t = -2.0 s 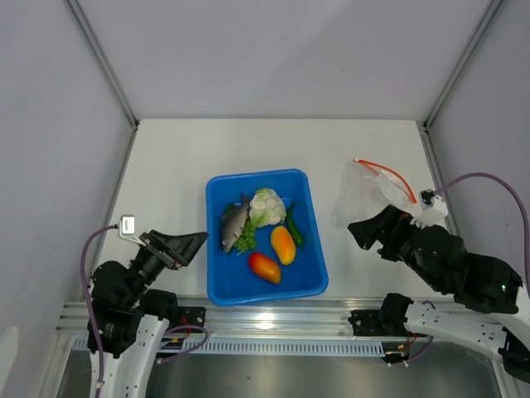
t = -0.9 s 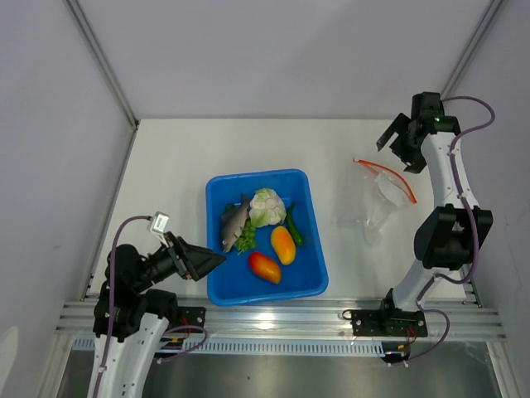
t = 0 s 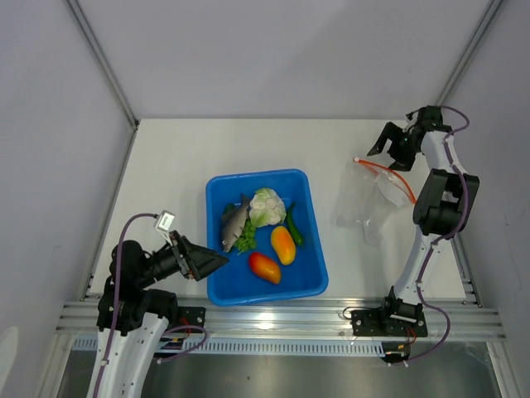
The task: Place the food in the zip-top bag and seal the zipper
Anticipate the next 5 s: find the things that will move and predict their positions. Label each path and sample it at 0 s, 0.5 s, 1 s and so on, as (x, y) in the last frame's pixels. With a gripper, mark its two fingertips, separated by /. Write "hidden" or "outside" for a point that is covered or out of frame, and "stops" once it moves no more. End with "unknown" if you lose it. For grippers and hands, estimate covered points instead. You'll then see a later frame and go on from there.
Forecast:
clear zip-top bag with orange zipper: (373, 200) (361, 211) (353, 223) (346, 236) (346, 236) (346, 236) (345, 235) (344, 231) (352, 207) (359, 182) (342, 189)
robot's left gripper: (217, 252)/(228, 256) (217, 253)/(228, 257) (218, 253)/(226, 253) (217, 251)/(225, 252) (216, 251)/(224, 251) (218, 254)/(227, 251) (218, 254)/(227, 252) (218, 254)/(227, 251) (219, 251)/(226, 249) (237, 255)/(244, 252) (283, 253)/(292, 242)
robot's right gripper: (369, 156)/(388, 169) (358, 174)/(365, 182) (342, 179)/(350, 185) (335, 193)/(348, 199) (355, 187)/(379, 203) (371, 213)/(388, 235) (361, 202)/(374, 223) (360, 208)/(364, 216) (361, 201)/(361, 201) (363, 162)/(363, 162) (360, 168)/(360, 168)

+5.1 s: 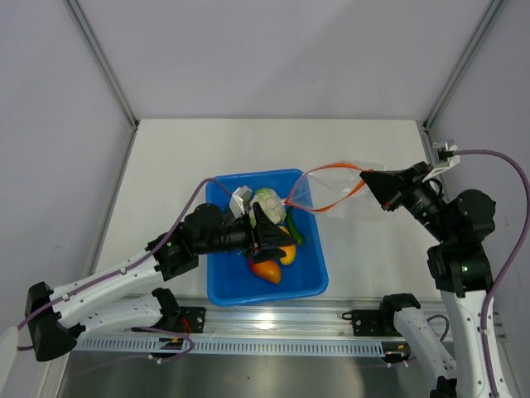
clear zip-top bag with orange zipper: (340, 190) (341, 198) (348, 198) (350, 199) (332, 212) (327, 213) (330, 224) (334, 226) (338, 228) (342, 237) (343, 238)
robot's left gripper: (286, 253)/(296, 241) (300, 241)/(307, 223) (311, 229)/(318, 207) (324, 217)/(325, 214) (314, 209)/(314, 209) (308, 219)/(308, 219) (312, 226)/(312, 226) (314, 228)/(314, 228) (318, 232)/(318, 232) (296, 224)/(323, 229) (234, 214)/(265, 215)
robot's right gripper: (363, 170)/(363, 170) (367, 179)/(367, 179) (367, 181)/(367, 181) (364, 184)/(364, 184) (353, 189)/(364, 189) (350, 195)/(366, 193) (331, 212)/(348, 207) (340, 213)/(348, 211) (351, 212)/(351, 212) (352, 219)/(352, 219) (352, 224)/(352, 224)

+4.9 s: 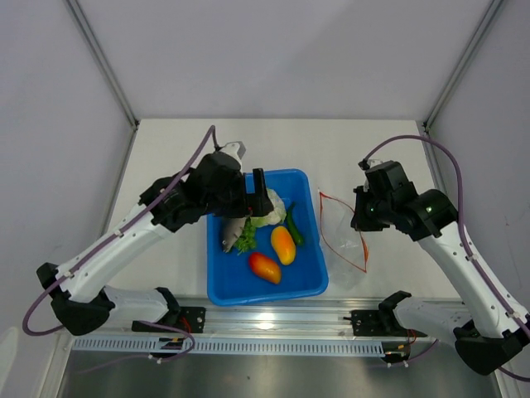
grey toy fish: (234, 224) (234, 224) (234, 224) (234, 225) (236, 223) (238, 220) (256, 199) (304, 176) (328, 183) (327, 205) (327, 218)
robot's left gripper: (242, 209)/(272, 208) (224, 217)/(254, 220) (222, 215)/(249, 220) (223, 211)/(250, 217) (230, 222)/(245, 225) (240, 226)/(241, 226) (256, 179)/(257, 179) (309, 163)/(310, 162) (322, 171)/(323, 170) (326, 186)/(327, 185) (326, 198)/(328, 197)

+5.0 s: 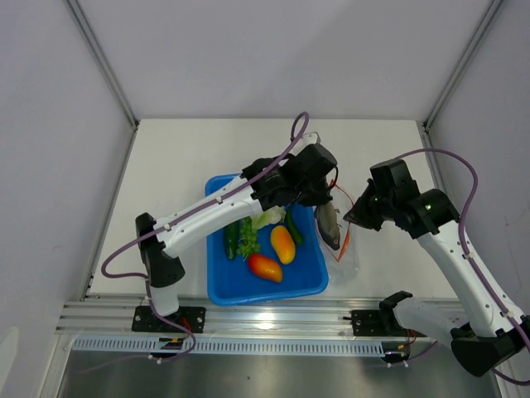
clear zip-top bag with orange zipper: (339, 233) (339, 237) (341, 241) (343, 245) (347, 248) (351, 248) (345, 240) (339, 230) (333, 224) stops
grey toy fish: (327, 218) (330, 227) (331, 231) (330, 233) (330, 234) (330, 235) (327, 228) (325, 217) (318, 207) (317, 210) (323, 219)
robot's left gripper: (326, 198)/(328, 197) (334, 212)/(335, 212) (333, 218)/(334, 218) (331, 221)/(332, 220) (331, 218)/(332, 218) (332, 221)/(333, 221) (330, 215)/(331, 215) (326, 201)/(327, 201) (315, 188)/(316, 188) (322, 187)/(323, 187) (302, 195)/(333, 195)
robot's right gripper: (346, 217)/(346, 217) (344, 215)/(344, 215) (346, 214)/(346, 214) (348, 215)/(348, 215) (346, 216)/(346, 216) (348, 210)/(348, 210) (344, 204)/(344, 204) (344, 201)/(344, 201) (344, 195)/(344, 195) stops

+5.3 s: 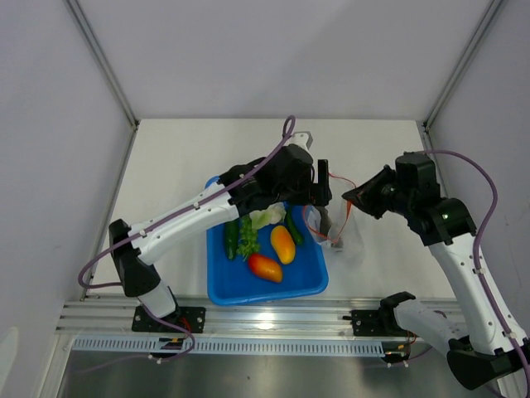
clear zip-top bag with orange zipper: (335, 220) (342, 221) (344, 228) (346, 240) (360, 213) (356, 223) (361, 217) (363, 221) (361, 227) stops
grey toy fish: (328, 224) (335, 225) (335, 233) (337, 243) (356, 210) (351, 228) (359, 220) (365, 224) (364, 230) (358, 231) (358, 234)
robot's left gripper: (300, 194)/(330, 196) (304, 216)/(313, 217) (330, 228)/(330, 228) (346, 231)/(346, 231) (341, 216)/(341, 216) (353, 214)/(353, 214) (349, 222)/(349, 222) (337, 222)/(340, 223) (308, 203)/(332, 209) (252, 200)/(280, 194) (245, 207)/(271, 200)
robot's right gripper: (345, 194)/(345, 194) (349, 196)/(349, 196) (357, 205)/(357, 205) (360, 225)/(360, 225) (376, 199)/(376, 199) (378, 191)/(378, 191) (376, 212)/(376, 212) (381, 203)/(381, 203) (377, 207)/(377, 207) (374, 208)/(374, 208) (372, 209)/(372, 209)

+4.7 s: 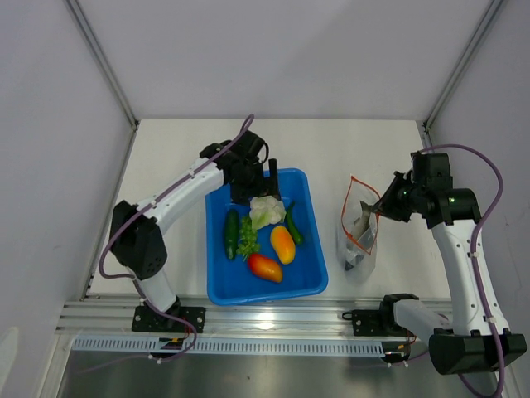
clear zip-top bag with orange zipper: (359, 229) (357, 230) (358, 230) (358, 230) (356, 230) (351, 232) (344, 226) (338, 223) (336, 226) (336, 227) (333, 230)
grey toy fish: (358, 233) (358, 234) (358, 234) (358, 234) (356, 234) (350, 232) (352, 228) (349, 227) (341, 231) (339, 231) (337, 232)
white cauliflower with green leaves: (267, 208) (267, 208) (267, 208) (266, 208) (284, 193) (314, 184) (322, 196) (319, 209) (320, 213) (320, 215) (319, 219)
robot's left gripper: (251, 204)/(278, 198) (246, 207)/(272, 200) (253, 211)/(275, 204) (262, 211)/(265, 210) (270, 198)/(277, 195) (309, 181)/(317, 177) (308, 200)/(319, 195) (309, 213)/(322, 208) (313, 214)/(327, 209) (311, 214)/(325, 209) (301, 220)/(332, 209)
robot's right gripper: (373, 209)/(373, 209) (371, 209)/(371, 209) (372, 209)/(372, 209) (372, 209)/(372, 209) (368, 208)/(368, 208) (360, 207)/(360, 207) (350, 200)/(350, 200) (343, 198)/(343, 198) (340, 201)/(340, 201) (336, 200)/(336, 200) (333, 203)/(333, 203)

